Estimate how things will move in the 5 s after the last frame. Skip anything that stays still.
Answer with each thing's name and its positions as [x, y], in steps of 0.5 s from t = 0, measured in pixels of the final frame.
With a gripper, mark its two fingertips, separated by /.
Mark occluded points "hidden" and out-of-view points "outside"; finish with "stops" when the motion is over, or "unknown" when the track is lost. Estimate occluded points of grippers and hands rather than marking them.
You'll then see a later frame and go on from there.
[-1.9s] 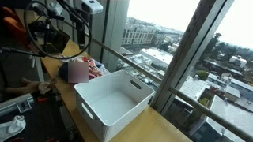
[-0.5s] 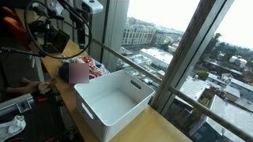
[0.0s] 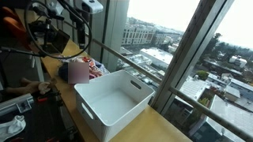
pink and orange cloth: [82, 78] [82, 78] [82, 78] [82, 78] [82, 78] [82, 78] [82, 78] [83, 77] [84, 74] [88, 69] [106, 51]
gripper: [82, 49]/[81, 39] [82, 49]/[81, 39] [82, 49]/[81, 39] [82, 49]/[81, 39] [82, 52]/[80, 43] [82, 63]/[78, 55] [82, 75]/[78, 68] [81, 77]/[78, 73] [81, 75]/[81, 75] [89, 61]/[88, 61] [104, 38]/[103, 37]

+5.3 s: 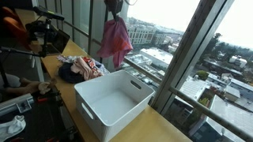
pink and orange cloth: [115, 41] [133, 48] [118, 83] [115, 100] stops
peach printed shirt: [86, 68] [86, 68] [86, 68] [86, 68] [86, 68] [88, 70] [92, 68] [102, 61] [116, 58] [117, 73] [107, 96]
navy garment: [71, 73] [71, 73] [71, 73] [71, 73] [71, 73] [73, 73] [75, 73] stops
gripper: [117, 22]/[116, 22] [137, 20]/[136, 20] [124, 61]/[123, 60] [108, 59]/[102, 56] [88, 60]/[81, 54] [87, 71]/[83, 67] [93, 67]/[92, 66] [105, 54]/[104, 53] [122, 40]/[120, 39] [120, 61]/[119, 60] [111, 76]/[107, 71]

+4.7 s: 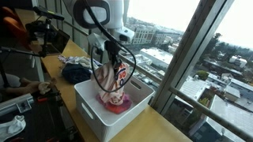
peach printed shirt: [111, 83] [106, 101] stops
navy garment: [77, 73] [77, 73] [77, 73] [77, 73] [77, 73] [79, 73] [81, 73] [85, 73] [92, 69] [94, 65] [96, 57]
purple checkered garment: [86, 67] [86, 67] [86, 67] [86, 67] [86, 67] [86, 67] [87, 67] [88, 68] [92, 67] [99, 66] [105, 61]
white knit garment: [84, 63] [84, 63] [84, 63] [84, 63] [85, 64] [86, 65] [88, 65] [91, 66] [100, 64] [109, 62] [114, 53]
off-white cloth: [71, 73] [71, 73] [71, 73] [71, 73] [71, 73] [71, 73] [72, 73] [76, 73] [81, 75] [84, 76] [86, 77]
gripper: [115, 71]/[114, 69] [109, 71]/[104, 65] [100, 58]/[93, 51] [95, 63]/[88, 57] [90, 72]/[84, 65] [89, 74]/[85, 69] [89, 73]/[88, 71] [94, 71]/[93, 69] [101, 62]/[100, 61] [104, 54]/[103, 53] [106, 41]/[104, 40]

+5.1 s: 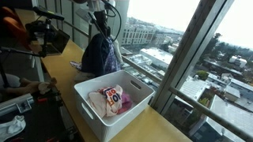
navy garment: [96, 56] [96, 37] [99, 21] [106, 12] [114, 7] [120, 3] [120, 1] [124, 4] [132, 14] [127, 30] [123, 47]
purple checkered garment: [106, 60] [113, 50] [120, 44] [130, 41] [142, 36] [150, 32] [152, 31] [154, 35] [156, 47] [148, 58] [139, 70]
white knit garment: [115, 51] [125, 31] [139, 15] [152, 9] hidden hidden hidden hidden [196, 8] [176, 26] [156, 44]
gripper: [106, 39]/[104, 37] [108, 11]/[106, 10] outside outside outside outside outside outside outside outside [147, 22]/[145, 22]

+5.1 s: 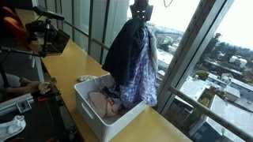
peach printed shirt: [105, 103] [105, 103] [105, 104] [106, 106] [106, 107] hidden hidden hidden hidden hidden hidden
navy garment: [122, 51] [106, 70] [104, 78] [102, 88] [99, 93] [96, 98] [95, 99] [96, 99] [96, 99] stops
purple checkered garment: [137, 73] [126, 81] [123, 87] [121, 93] [118, 99] [117, 105] [115, 107] [114, 106] [113, 106] [115, 109] [116, 112]
white knit garment: [151, 49] [134, 67] [133, 78] [130, 88] [127, 92] [123, 94] [121, 94] [120, 93] stops
gripper: [141, 30]/[139, 29] [123, 50]/[121, 49] [120, 60]/[118, 58] [117, 73]/[115, 71] [113, 84]/[112, 82] [106, 94]/[104, 92] [105, 100]/[103, 96] [112, 95]/[106, 87] [115, 75]/[108, 69] [106, 65]/[99, 59] [94, 69]/[87, 63]

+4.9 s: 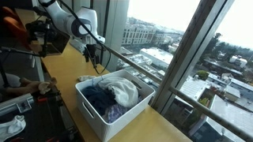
off-white cloth: [87, 79] [87, 79] [87, 79] [87, 79] [87, 79] [89, 78] [96, 71] [104, 66] [112, 63] [118, 61] [122, 62]
gripper: [95, 67]/[88, 62] [91, 75]/[84, 69] [90, 80]/[83, 74] [90, 84]/[85, 80] [88, 83]/[86, 82] [89, 80]/[88, 79] [96, 68]/[95, 67] [106, 59]/[105, 58] [116, 54]/[115, 53] [124, 47]/[123, 46] [127, 48]/[126, 47]

